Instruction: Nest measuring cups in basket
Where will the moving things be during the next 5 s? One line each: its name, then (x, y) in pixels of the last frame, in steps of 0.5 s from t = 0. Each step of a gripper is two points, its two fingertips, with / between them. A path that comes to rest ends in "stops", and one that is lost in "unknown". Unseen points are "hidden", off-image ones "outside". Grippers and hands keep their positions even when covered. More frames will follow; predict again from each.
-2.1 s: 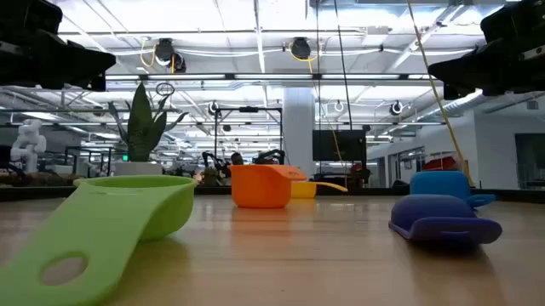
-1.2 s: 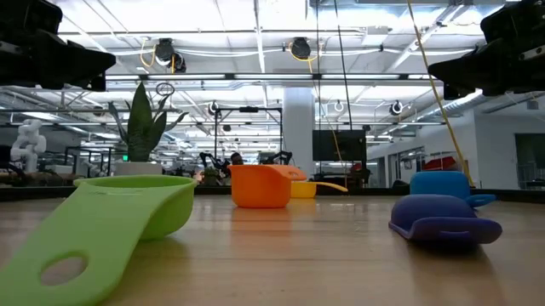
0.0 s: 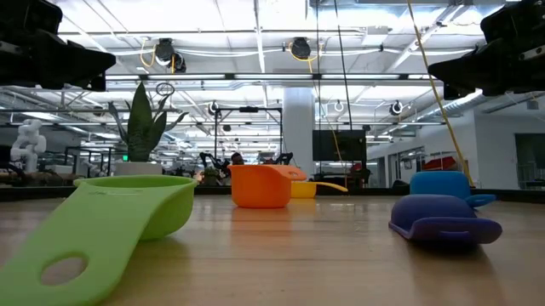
robot's left gripper: (112, 61)/(110, 60) (112, 61)/(110, 60) (112, 61)/(110, 60) (112, 61)/(110, 60) (112, 61)/(110, 60) (112, 61)/(110, 60) (112, 60)/(110, 59) (115, 35)/(113, 34) (119, 30)/(117, 29) (125, 23)/(123, 22) (137, 51)/(134, 50)
robot's right gripper: (434, 79)/(434, 79) (434, 79)/(434, 79) (434, 79)/(434, 79) (434, 79)/(434, 79) (434, 79)/(434, 79) (434, 79)/(434, 79) (434, 79)/(434, 79) (434, 79)/(434, 79) (434, 79)/(434, 79) (428, 93)/(428, 93) (431, 94)/(431, 94)

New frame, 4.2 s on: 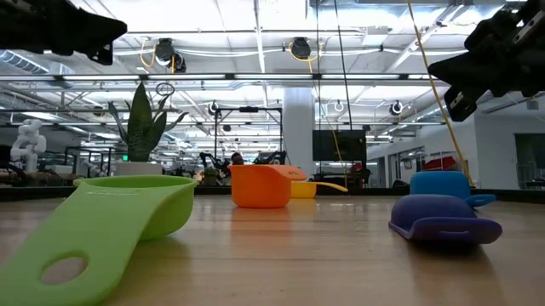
blue measuring cup: (444, 189) (444, 189) (444, 189) (444, 189) (444, 189) (444, 189) (438, 189) (426, 185) (391, 154) (336, 76) (327, 41)
robot's left gripper: (125, 28)/(124, 27) (128, 29)/(126, 28) (140, 56)/(138, 55) (146, 48)/(144, 47) (158, 38)/(157, 38) (172, 45)/(171, 45) (176, 52)/(175, 51) (176, 52)/(175, 51) (176, 52)/(175, 51) (176, 50)/(175, 49) (206, 110)/(200, 111)
robot's right gripper: (433, 80)/(433, 80) (429, 99)/(429, 99) (425, 77)/(425, 77) (458, 99)/(458, 99) (507, 157)/(494, 155) (495, 188)/(477, 177) (477, 199)/(465, 190) (460, 188)/(459, 187) (412, 114)/(412, 114) (369, 14)/(369, 14) outside

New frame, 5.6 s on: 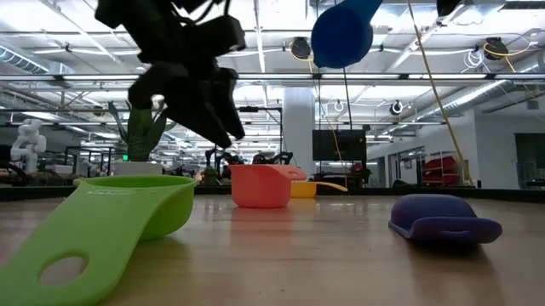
blue measuring cup: (344, 27) (357, 17) (363, 10) (365, 9) (364, 14) (359, 16) (347, 13) (343, 12) (343, 13) (343, 14) (320, 17)
orange-red measuring cup: (263, 184) (263, 184) (256, 181) (256, 175) (255, 172) (255, 181) (255, 184) (255, 184) (262, 184) (272, 184) (284, 184)
robot's left gripper: (246, 140)/(233, 150) (255, 173)/(246, 184) (252, 180)/(251, 181) (275, 152)/(275, 152) (264, 164)/(265, 164) (261, 161)/(266, 160) (247, 99)/(251, 98) (238, 152)/(241, 157) (251, 177)/(249, 184) (239, 164)/(238, 169) (254, 126)/(255, 129)

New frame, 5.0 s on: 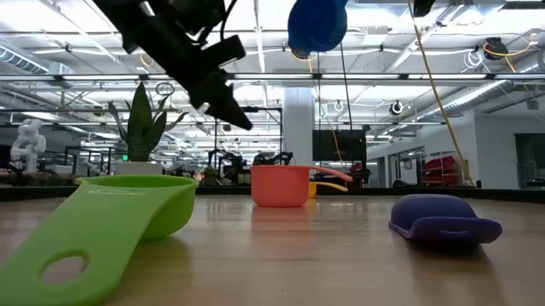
blue measuring cup: (320, 17) (329, 1) hidden hidden hidden (342, 0) (348, 0) (351, 13) (348, 35) (346, 36) (349, 41)
robot's left gripper: (254, 126)/(255, 129) (282, 142)/(286, 147) (275, 159)/(278, 165) (264, 169)/(265, 175) (257, 172)/(256, 174) (252, 107)/(249, 106) (280, 10)/(277, 21) outside (329, 18)/(327, 41) (325, 43)/(323, 63) (329, 57)/(328, 63)

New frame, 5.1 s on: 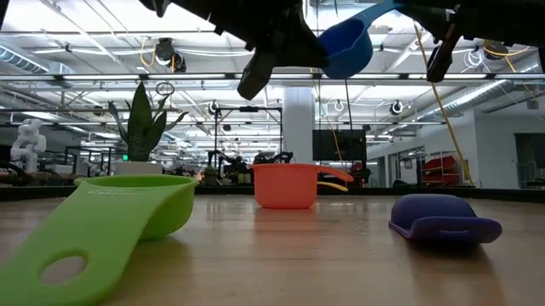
blue measuring cup: (350, 43) (331, 60) (311, 77) (301, 105) (292, 134) (290, 157) (287, 179) stops
robot's left gripper: (330, 57)/(329, 62) (327, 69)/(327, 70) (298, 79)/(297, 80) (282, 116)/(281, 117) (279, 131)/(278, 132) (274, 140)/(271, 143) (271, 138)/(269, 140) (267, 113)/(265, 115) (262, 97)/(260, 98) (267, 77)/(265, 75) (240, 110)/(237, 110)
robot's right gripper: outside outside/(393, 7) outside/(402, 23) outside/(408, 18) outside/(408, 18) outside/(408, 18) outside/(408, 20) (397, 22)/(401, 47) (391, 58)/(392, 82) (397, 84)/(392, 104) (362, 124)/(358, 134)

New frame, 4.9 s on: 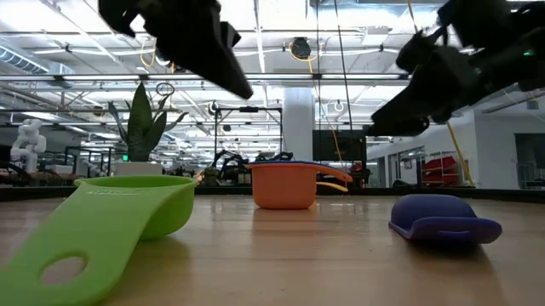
robot's left gripper: (250, 99)/(247, 99) (187, 145)/(184, 146) (173, 148)/(169, 149) (175, 147)/(171, 148) (179, 148)/(175, 149) (188, 144)/(184, 145) (213, 77)/(209, 74) outside outside outside outside
robot's right gripper: (372, 119)/(367, 131) (331, 145)/(326, 152) (335, 160)/(324, 166) (337, 181)/(330, 180) (336, 181)/(332, 181) (352, 189)/(348, 186) (410, 187)/(410, 182) (453, 140)/(444, 155) (479, 30)/(451, 77) (479, 10)/(444, 62) (467, 43)/(423, 80)

